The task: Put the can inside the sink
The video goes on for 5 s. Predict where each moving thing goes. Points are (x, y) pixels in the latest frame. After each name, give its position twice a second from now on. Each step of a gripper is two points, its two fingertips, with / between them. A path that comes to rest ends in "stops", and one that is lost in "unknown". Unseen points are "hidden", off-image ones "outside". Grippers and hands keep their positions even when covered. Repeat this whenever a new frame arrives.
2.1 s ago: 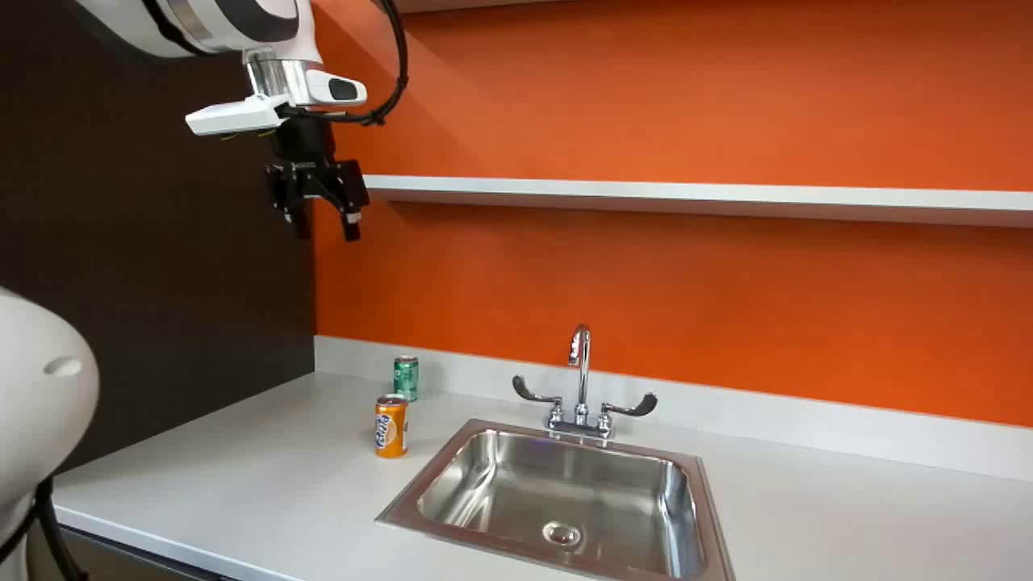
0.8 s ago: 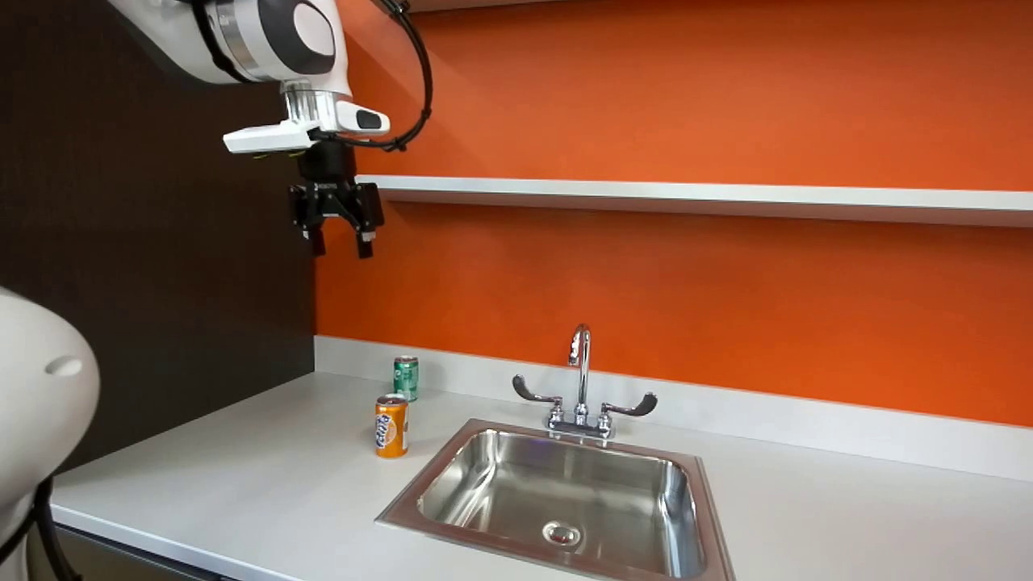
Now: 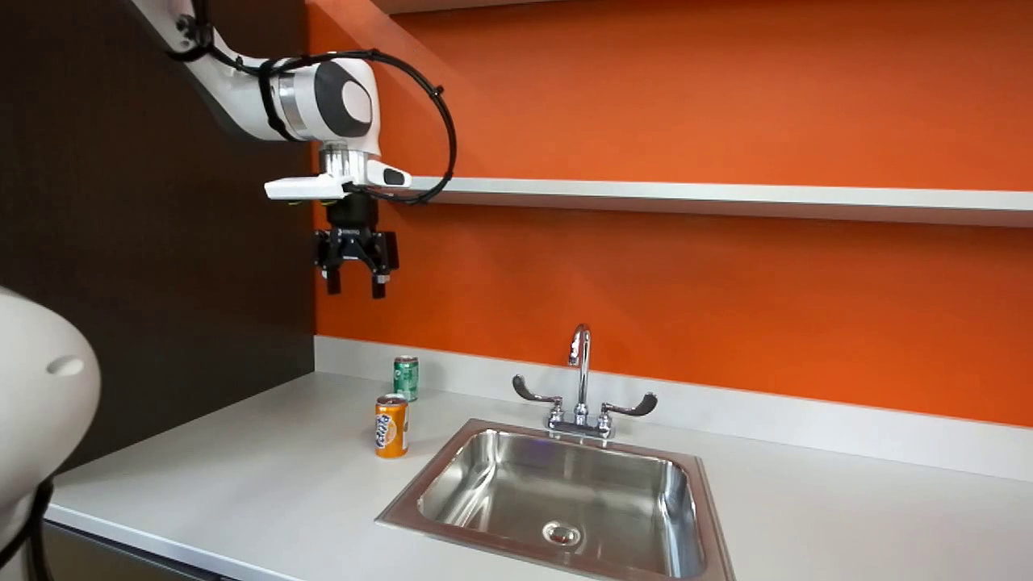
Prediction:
orange Fanta can: (391, 426) (391, 426) (391, 426) (391, 426) (391, 426) (391, 426) (391, 426) (391, 426) (390, 424) (389, 421) (388, 402)
gripper: (381, 296)/(337, 293) (385, 324)/(343, 318) (390, 352)/(350, 345) (397, 374)/(359, 365) (401, 398)/(364, 387) (408, 405)/(371, 393) (409, 412)/(374, 399) (410, 418)/(375, 404) (409, 420)/(376, 407) (404, 421)/(381, 412) (403, 400)/(380, 391)

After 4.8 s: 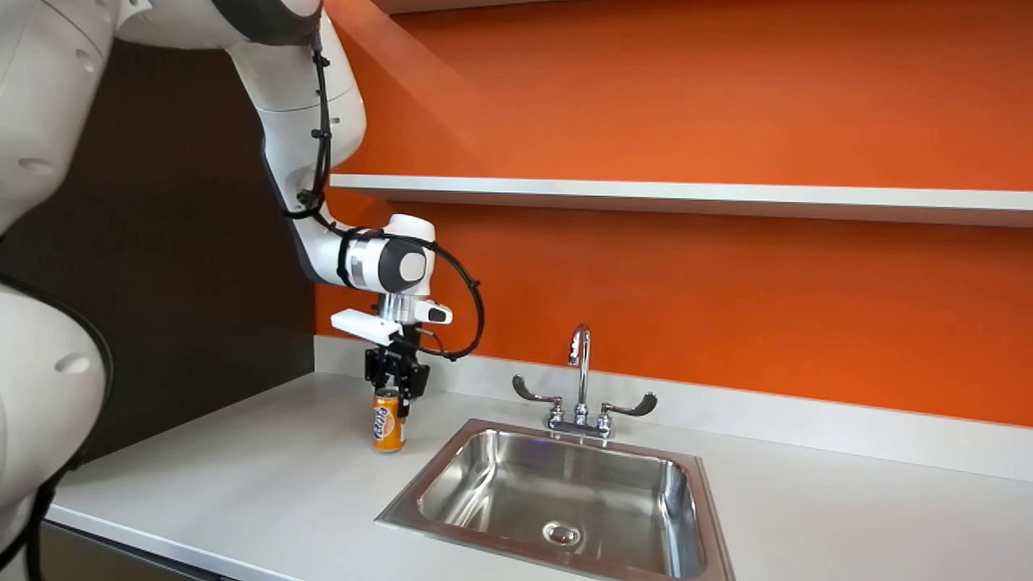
orange Fanta can: (389, 420) (388, 377) (396, 354) (422, 370) (442, 390) (460, 409) (476, 424) (484, 440) (492, 452) (496, 467) (501, 485)
gripper: (403, 415)/(381, 405) (402, 372)/(379, 364) (409, 347)/(386, 339) (437, 365)/(414, 355) (455, 391)/(434, 378) (472, 409)/(452, 394) (488, 422)/(468, 406) (496, 441)/(476, 424) (503, 454)/(484, 437) (505, 466)/(488, 449) (509, 486)/(493, 468)

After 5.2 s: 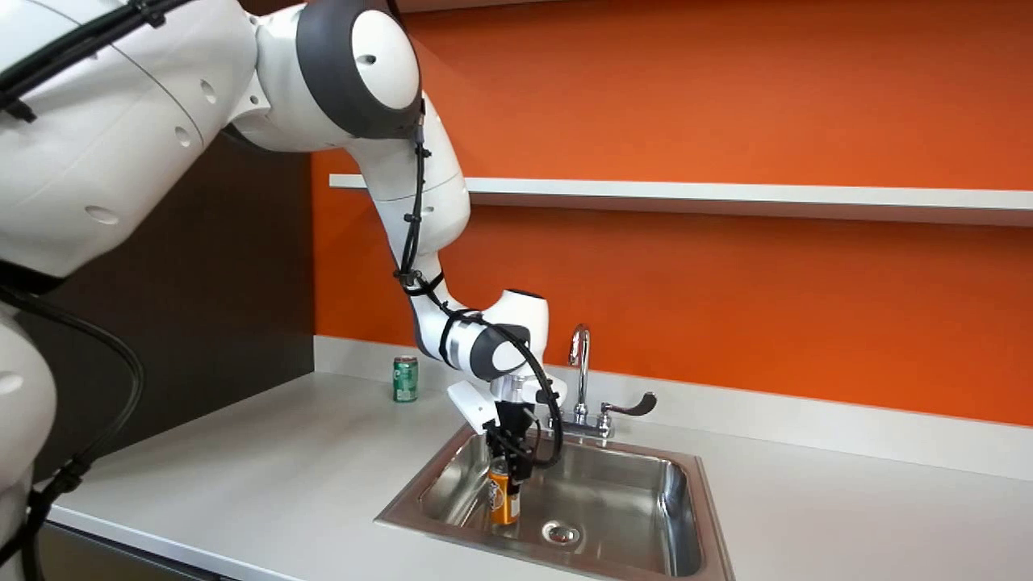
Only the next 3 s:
gripper: (513, 492)/(497, 474) (515, 496)/(499, 478) (519, 493)/(496, 467) (514, 483)/(490, 458) (511, 473)/(485, 450) (490, 448)/(456, 434) (445, 424)/(406, 414)

